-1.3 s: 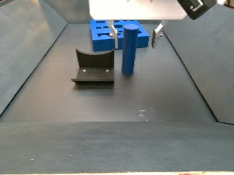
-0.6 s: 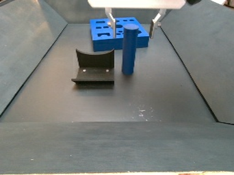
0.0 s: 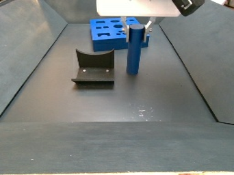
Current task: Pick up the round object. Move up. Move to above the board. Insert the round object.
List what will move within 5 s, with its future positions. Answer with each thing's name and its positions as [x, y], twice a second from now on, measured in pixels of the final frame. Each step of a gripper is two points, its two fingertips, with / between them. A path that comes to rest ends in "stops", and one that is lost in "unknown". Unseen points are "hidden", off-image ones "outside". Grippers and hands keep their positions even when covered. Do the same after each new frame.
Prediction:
blue cylinder peg: [135, 49] [135, 49] [135, 49] [135, 49] [135, 49] [135, 49] [136, 49] [136, 49] [136, 49] [136, 49] [129, 46]
gripper: [127, 41]/[144, 41] [129, 41]/[142, 41] [129, 40]/[142, 41] [130, 41]/[143, 41] [131, 41]/[143, 41] [131, 41]/[143, 41] [131, 41]/[143, 41] [131, 41]/[143, 41] [131, 41]/[143, 41] [131, 41]/[143, 41] [121, 37]/[135, 37]

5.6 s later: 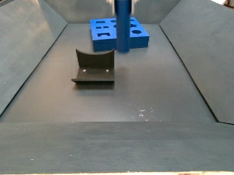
blue cylinder peg: [123, 23] [127, 1] hidden hidden hidden hidden hidden hidden hidden [124, 0] [121, 2]
gripper: [116, 12]/[130, 12] outside outside outside outside outside outside outside outside outside outside

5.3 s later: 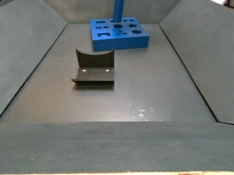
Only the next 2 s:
blue cylinder peg: [119, 4] [119, 8] [121, 10] [124, 13] [126, 19]
blue board with shaped holes: [119, 34] [119, 34] [120, 34] [124, 34] [127, 35]
gripper: outside outside [118, 2]/[127, 4] [121, 10]/[130, 11] [121, 12]/[129, 13]

